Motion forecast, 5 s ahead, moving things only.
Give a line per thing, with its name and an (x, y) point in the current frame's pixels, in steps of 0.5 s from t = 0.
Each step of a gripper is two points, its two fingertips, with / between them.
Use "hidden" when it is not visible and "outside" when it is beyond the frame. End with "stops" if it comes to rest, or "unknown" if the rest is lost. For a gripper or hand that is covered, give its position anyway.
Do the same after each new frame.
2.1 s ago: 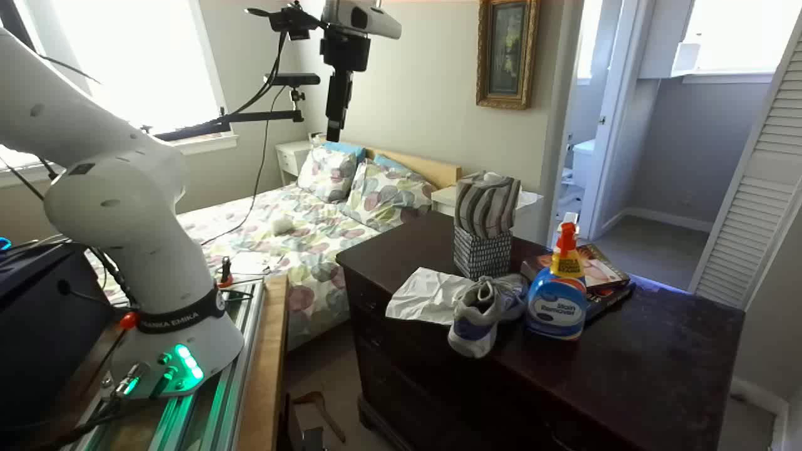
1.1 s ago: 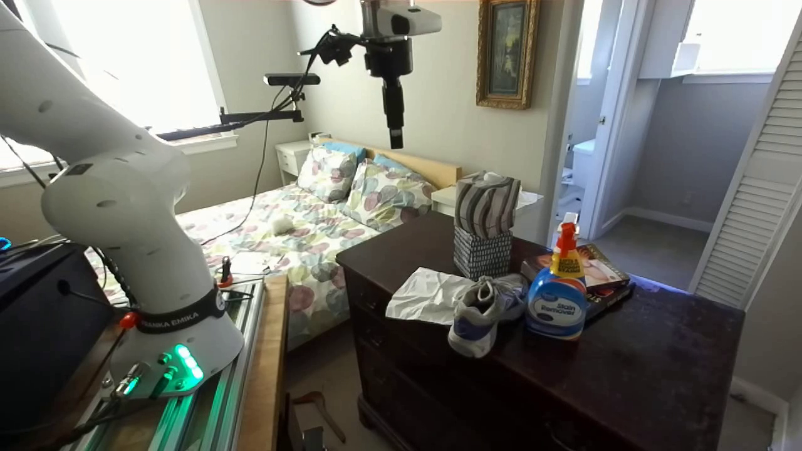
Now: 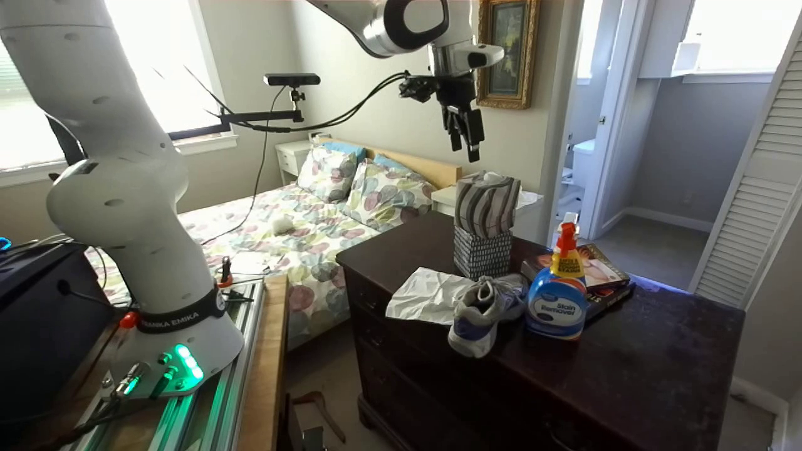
white tissue: (490, 179) (490, 179) (490, 179) (490, 180) (490, 180) (491, 176) (491, 169) (490, 159) (492, 148) (496, 138) (490, 127)
gripper: (475, 161)/(459, 151) (491, 163)/(474, 153) (495, 170)/(480, 159) (498, 175)/(487, 165) (494, 178)/(490, 174) (494, 179)/(494, 179) (495, 150)/(495, 150) (495, 128)/(495, 128) (495, 113)/(494, 113) (500, 94)/(500, 94) (506, 68)/(505, 67)

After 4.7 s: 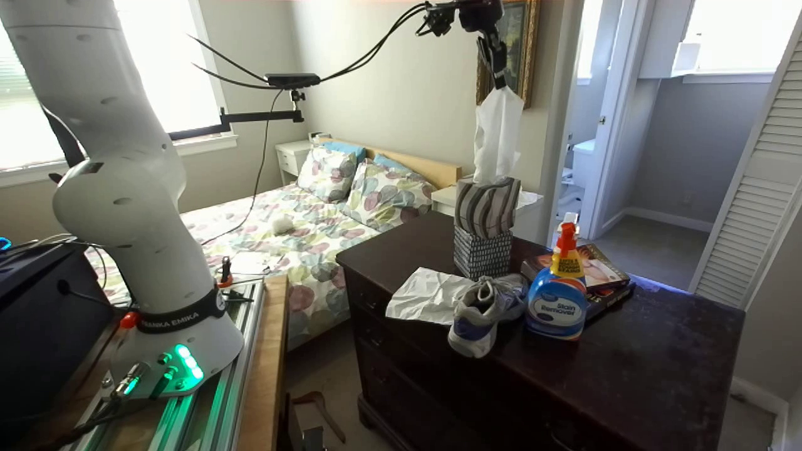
white tissue: (497, 134) (486, 123) (474, 113) (470, 158) (480, 197) (510, 218) (544, 221) (575, 210) (577, 211) (573, 219) (569, 228)
gripper: (502, 87)/(502, 86) (506, 55)/(506, 55) (473, 55)/(473, 55) (455, 98)/(455, 98) (487, 132)/(487, 132) (522, 156)/(522, 156) (558, 151)/(558, 151) (590, 140)/(590, 140) (583, 149)/(583, 149) (569, 161)/(569, 161) (562, 178)/(562, 178)

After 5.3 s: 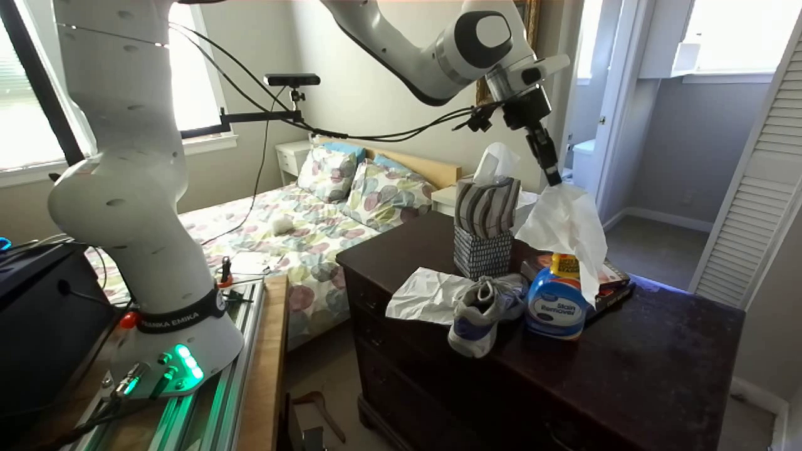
gripper: (557, 183)/(557, 183) (547, 189)/(547, 189) (535, 197)/(535, 197) (526, 201)/(525, 199) (523, 192)/(517, 187) (523, 187)/(517, 180) (526, 193)/(521, 185) (551, 197)/(544, 186) (578, 218)/(569, 200) (584, 222)/(574, 204) (586, 224)/(579, 211)

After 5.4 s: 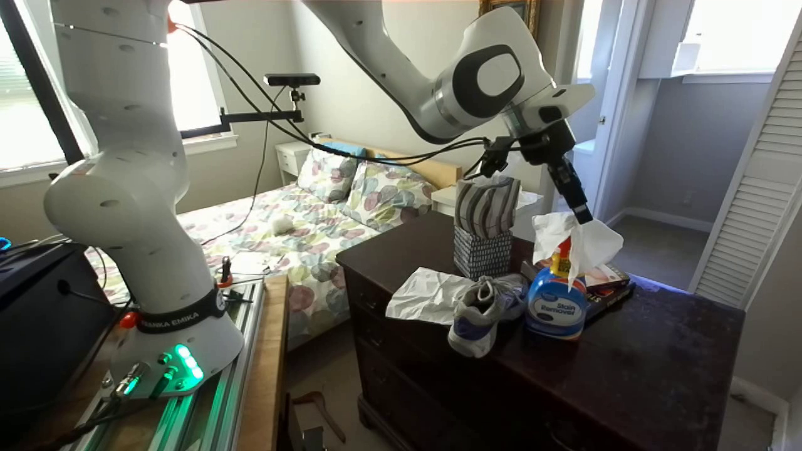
gripper: (587, 221)/(583, 213) (587, 220)/(584, 214) (583, 213)/(573, 198) (563, 215)/(554, 199) (557, 227)/(549, 213) (556, 225)/(552, 220) (553, 226)/(553, 225) (549, 224)/(549, 224) (550, 218)/(550, 218) (553, 207)/(553, 207) (551, 202)/(551, 202)

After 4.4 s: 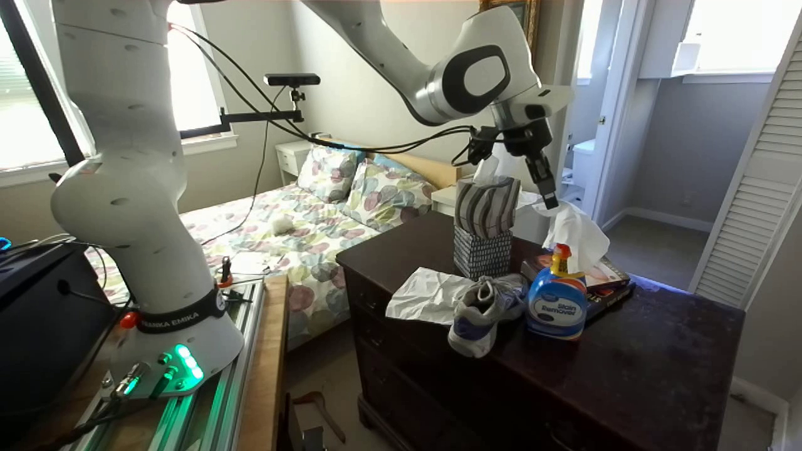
white tissue: (574, 236) (571, 234) (570, 233) (567, 242) (564, 253) stops
gripper: (553, 207)/(553, 207) (550, 207)/(550, 207) (558, 192)/(557, 192) (559, 209)/(559, 209) (568, 227)/(568, 226) (562, 224)/(562, 224) (574, 227)/(574, 227) stops

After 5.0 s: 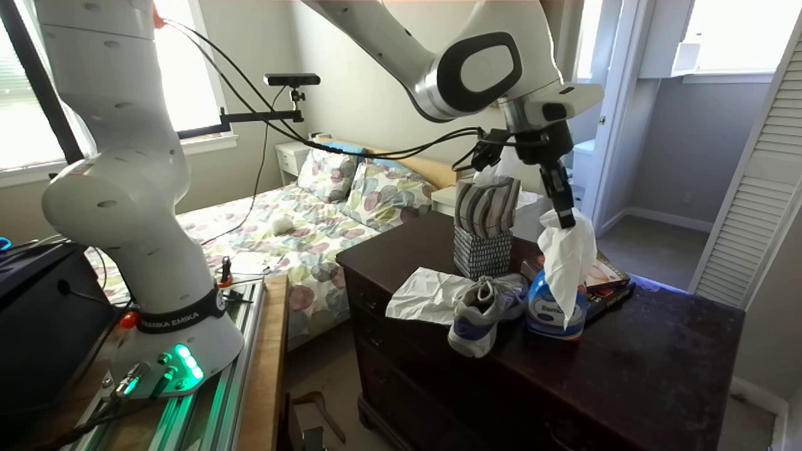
white tissue: (568, 258) (570, 260) (567, 257) (563, 245) (545, 237) (527, 230) (515, 218) (474, 219) (460, 228) (476, 252) (485, 267)
gripper: (570, 226)/(569, 226) (574, 229)/(574, 229) (567, 229)/(567, 229) (532, 213)/(532, 213) (507, 208)/(507, 208) (492, 197)/(492, 197) (485, 184)/(485, 184) (464, 184)/(464, 184) (462, 196)/(462, 196) (476, 220)/(476, 219) (472, 242)/(471, 242)

